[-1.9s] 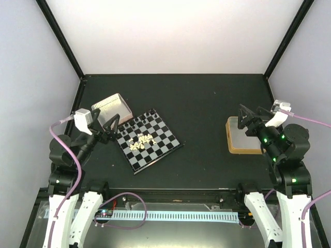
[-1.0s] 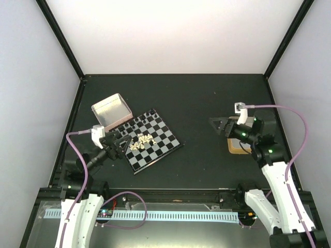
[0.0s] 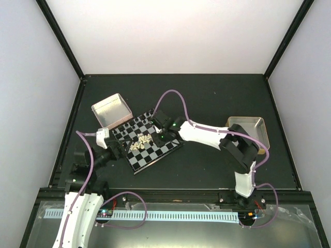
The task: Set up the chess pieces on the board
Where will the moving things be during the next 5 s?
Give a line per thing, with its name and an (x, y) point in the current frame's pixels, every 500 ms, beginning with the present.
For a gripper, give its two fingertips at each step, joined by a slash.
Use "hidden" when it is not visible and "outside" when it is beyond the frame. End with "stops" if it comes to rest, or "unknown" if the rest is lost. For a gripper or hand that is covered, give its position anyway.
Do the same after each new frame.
white chess piece: hidden hidden hidden hidden hidden (156, 143) (156, 144) (158, 142) (169, 139) hidden hidden
left gripper: (122, 138)/(132, 140) (121, 137)/(130, 138) (121, 137)/(130, 138) (132, 138)/(138, 140) (143, 140)/(146, 142) (154, 141)/(154, 144) (157, 142)/(157, 145) (157, 139)/(157, 142) (168, 137)/(167, 141) (173, 139)/(170, 143) (176, 140)/(173, 145)
right gripper: (153, 136)/(157, 145) (149, 138)/(154, 145) (149, 139)/(153, 144) (152, 140)/(154, 145) (154, 141)/(156, 145) (157, 142)/(157, 146) (157, 143)/(157, 148) (164, 140)/(161, 151) (187, 138)/(188, 147) (195, 138)/(195, 148) (201, 138)/(200, 148)

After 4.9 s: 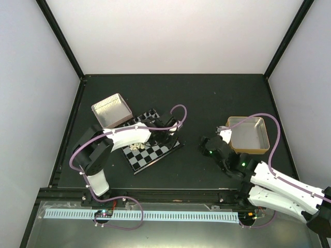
white chess piece: (142, 146) (142, 146) (142, 146) (142, 146) (142, 146) (143, 147) (147, 148) (150, 149) (162, 151) (164, 150) (164, 149)
left gripper: (176, 141)/(173, 145) (177, 140)/(173, 144) (177, 140)/(174, 144) (177, 139)/(173, 144) (157, 139)/(151, 142) (144, 140)/(138, 142) (147, 143)/(142, 145) (150, 146)/(146, 148) (163, 148)/(159, 150) (165, 147)/(162, 149) (167, 147)/(162, 149)
right gripper: (201, 138)/(200, 148) (203, 137)/(201, 148) (203, 137)/(202, 148) (201, 137)/(200, 148) (182, 136)/(183, 146) (170, 134)/(172, 146) (175, 134)/(176, 146) (180, 134)/(181, 147) (194, 134)/(194, 148) stops

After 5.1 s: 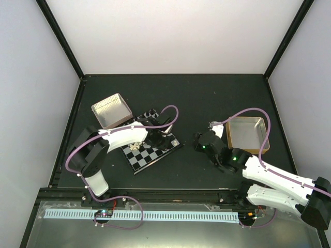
white pawn: (132, 146) (132, 146) hidden hidden hidden hidden hidden (170, 137) stops
left gripper: (167, 147)/(162, 149) (149, 143)/(143, 144) (136, 144)/(131, 147) (136, 144)/(131, 147) (145, 142)/(142, 144) (155, 139)/(152, 141) (166, 137)/(162, 139) (172, 135)/(169, 137) (174, 135)/(170, 137) (174, 134)/(169, 136) (171, 131)/(167, 132)
right gripper: (195, 134)/(195, 149) (194, 135)/(194, 149) (192, 135)/(192, 148) (192, 135)/(192, 148) (194, 135)/(194, 148) (196, 135)/(195, 148) (197, 134)/(196, 148) (199, 134)/(198, 148) (203, 133)/(201, 147) stops

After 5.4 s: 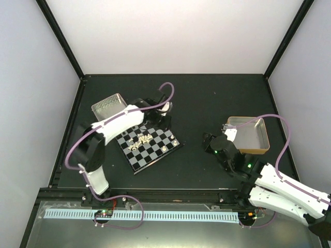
white pawn: (131, 140) hidden hidden hidden hidden hidden hidden hidden hidden hidden (142, 122)
left gripper: (169, 128)/(164, 130) (150, 132)/(145, 134) (134, 137)/(129, 140) (134, 139)/(129, 141) (134, 139)/(129, 142) (134, 140)/(129, 142) (133, 140)/(129, 143) (133, 140)/(129, 143) (132, 141)/(129, 143) (132, 140)/(129, 143) (139, 126)/(137, 130)
right gripper: (204, 134)/(203, 147) (202, 135)/(201, 148) (199, 135)/(199, 149) (197, 134)/(197, 147) (195, 132)/(195, 146) (186, 133)/(187, 147) (176, 133)/(177, 146) (173, 132)/(174, 145) (171, 131)/(173, 144) (170, 130)/(172, 144) (159, 128)/(165, 141)

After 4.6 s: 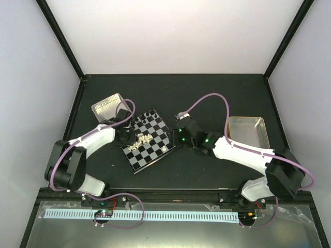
white pawn: hidden (142, 122) (148, 121) (150, 120) (151, 124) (152, 125) (152, 122) (152, 118) (152, 120) stops
left gripper: (132, 140)/(129, 143) (141, 121)/(140, 125) (149, 119)/(148, 122) (150, 118)/(149, 122) (152, 120)/(151, 124) (153, 123)/(152, 126) (154, 120)/(153, 123) (153, 115)/(152, 119) (153, 117)/(152, 121) (152, 117)/(151, 121) (150, 116)/(148, 122)
right gripper: (170, 130)/(172, 144) (155, 127)/(162, 140) (149, 123)/(155, 136) (148, 122)/(154, 135) (150, 125)/(154, 133) (151, 126)/(155, 133) (153, 125)/(160, 137) (151, 121)/(156, 130) (151, 121)/(156, 128) (151, 120)/(154, 126) (152, 120)/(154, 123)

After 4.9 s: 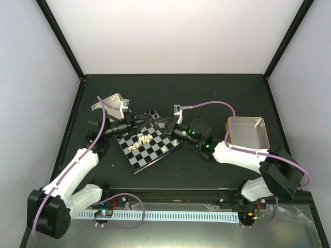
white pawn: (152, 120) (155, 122) hidden hidden hidden hidden (166, 141) stops
left gripper: (152, 116)/(151, 121) (145, 116)/(141, 122) (130, 117)/(128, 127) (126, 118)/(124, 131) (126, 118)/(125, 132) (126, 118)/(124, 132) (126, 118)/(124, 132) (131, 125)/(129, 137) (136, 135)/(131, 141) (138, 141)/(131, 144) (138, 142)/(132, 145)
right gripper: (151, 120)/(153, 123) (156, 121)/(157, 124) (162, 132)/(165, 136) (162, 138)/(166, 141) (163, 140)/(167, 141) (163, 140)/(167, 141) (162, 139)/(168, 139) (162, 133)/(168, 135) (166, 133)/(172, 136) (170, 134)/(176, 137) (170, 134)/(176, 137)

